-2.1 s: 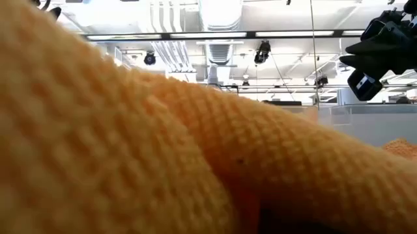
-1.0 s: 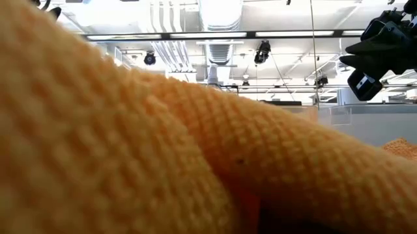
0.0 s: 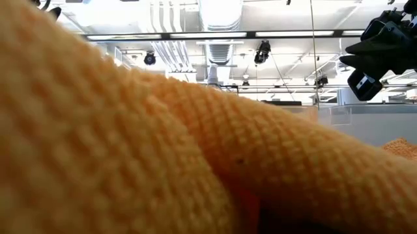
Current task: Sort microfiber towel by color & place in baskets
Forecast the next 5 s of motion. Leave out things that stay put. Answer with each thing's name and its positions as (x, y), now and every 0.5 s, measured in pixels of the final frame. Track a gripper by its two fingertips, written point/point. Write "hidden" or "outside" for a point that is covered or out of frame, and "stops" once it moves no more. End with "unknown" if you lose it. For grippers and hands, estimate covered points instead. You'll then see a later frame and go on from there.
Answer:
left gripper: (61, 8)/(50, 0) (61, 8)/(50, 0) (61, 8)/(50, 0) (61, 8)/(50, 0) (61, 8)/(50, 0) (64, 10)/(54, 1) (82, 19)/(72, 7) (97, 29)/(89, 15) (100, 35)/(97, 22) (99, 19)/(96, 6) (102, 19)/(104, 9)
right gripper: (339, 58)/(345, 49) (339, 58)/(345, 49) (339, 58)/(345, 49) (339, 58)/(345, 49) (338, 58)/(344, 50) (336, 58)/(342, 50) (333, 56)/(338, 48) (330, 55)/(334, 47) (328, 54)/(332, 48) (335, 45)/(336, 41) (337, 50)/(339, 50)

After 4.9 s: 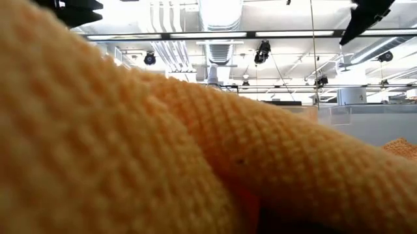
left gripper: (102, 17)/(103, 6) (102, 24)/(107, 19) (107, 24)/(111, 17) (110, 25)/(114, 18) (112, 24)/(116, 18) (113, 25)/(117, 18) stops
right gripper: (340, 44)/(342, 45) (329, 71)/(332, 71) (325, 92)/(330, 92) (318, 112)/(325, 111) (316, 126)/(328, 125) (315, 131)/(328, 130) (318, 135)/(327, 134) (321, 139)/(326, 138) (322, 133)/(326, 132) (323, 120)/(326, 119) (323, 108)/(327, 107)

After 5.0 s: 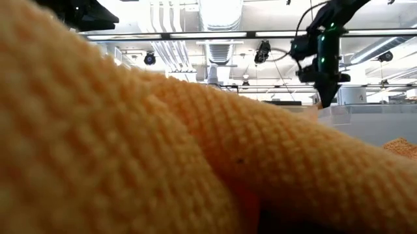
orange microfiber towel: (314, 130) (312, 116) (310, 102) (318, 82) (332, 59) (349, 48) (383, 86) (384, 94) (384, 97) (393, 111) (396, 117)
right gripper: (323, 108)/(327, 107) (320, 82)/(323, 82) (316, 57)/(319, 58) (323, 35)/(327, 37) (337, 16)/(341, 16) (353, 7)/(358, 7) (378, 44)/(383, 44) (381, 57)/(386, 57) (377, 60)/(391, 60) (352, 39)/(370, 36) (332, 40)/(339, 43)

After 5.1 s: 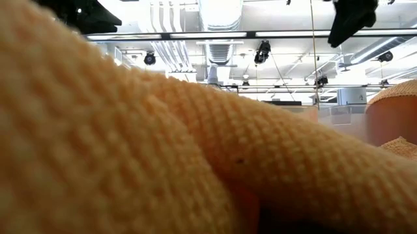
gray towel with blue trim: hidden hidden hidden hidden hidden hidden hidden hidden hidden (308, 127) (309, 117)
left gripper: (117, 29)/(122, 23) (117, 29)/(122, 23) (117, 32)/(122, 26) (117, 36)/(122, 30) (117, 40)/(121, 34) (118, 43)/(122, 37) (119, 44)/(123, 38) (119, 44)/(123, 38) (119, 44)/(123, 38) (119, 43)/(124, 36) (119, 40)/(124, 33)
right gripper: (328, 42)/(334, 47) (315, 77)/(320, 78) (309, 99)/(315, 99) (313, 115)/(322, 115) (314, 127)/(328, 126) (314, 135)/(329, 134) (317, 142)/(329, 140) (320, 144)/(327, 142) (321, 144)/(324, 144) (314, 121)/(317, 120) (312, 89)/(316, 90)

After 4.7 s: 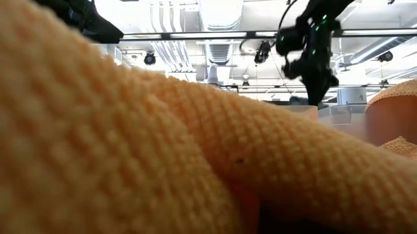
gray towel with blue trim: (308, 127) (310, 110) (312, 92) (314, 72) (287, 55) (252, 58) (202, 64) (190, 67) (216, 79) (224, 73) (225, 64)
right gripper: (311, 108)/(315, 108) (312, 77)/(316, 77) (312, 44)/(316, 44) (312, 9)/(316, 9) (271, 0)/(275, 0) (225, 0)/(229, 0) (189, 0)/(193, 0) (198, 0)/(202, 0) (225, 22)/(230, 23) (231, 16)/(236, 18) (231, 3)/(236, 3)

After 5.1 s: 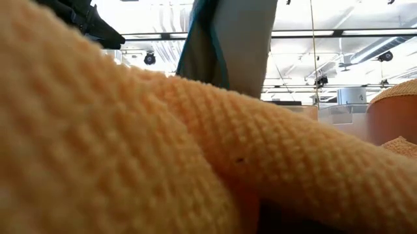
gray towel with blue trim: (225, 62) (220, 77) (215, 92) (212, 101) hidden hidden hidden hidden hidden hidden hidden
left gripper: (121, 47)/(125, 41) (121, 47)/(125, 41) (121, 47)/(125, 41) (120, 43)/(124, 37) (118, 33)/(123, 27) (116, 22)/(121, 17) (114, 16)/(119, 10) (102, 17)/(109, 15) (85, 49)/(94, 49) (86, 78)/(98, 78) (96, 99)/(109, 99)
right gripper: (231, 0)/(236, 0) (229, 8)/(232, 13) (227, 15)/(229, 25) (231, 20)/(233, 31) (246, 20)/(248, 28) (260, 20)/(263, 25) (278, 26)/(281, 29) (295, 26)/(294, 34) (298, 28)/(297, 37) stops

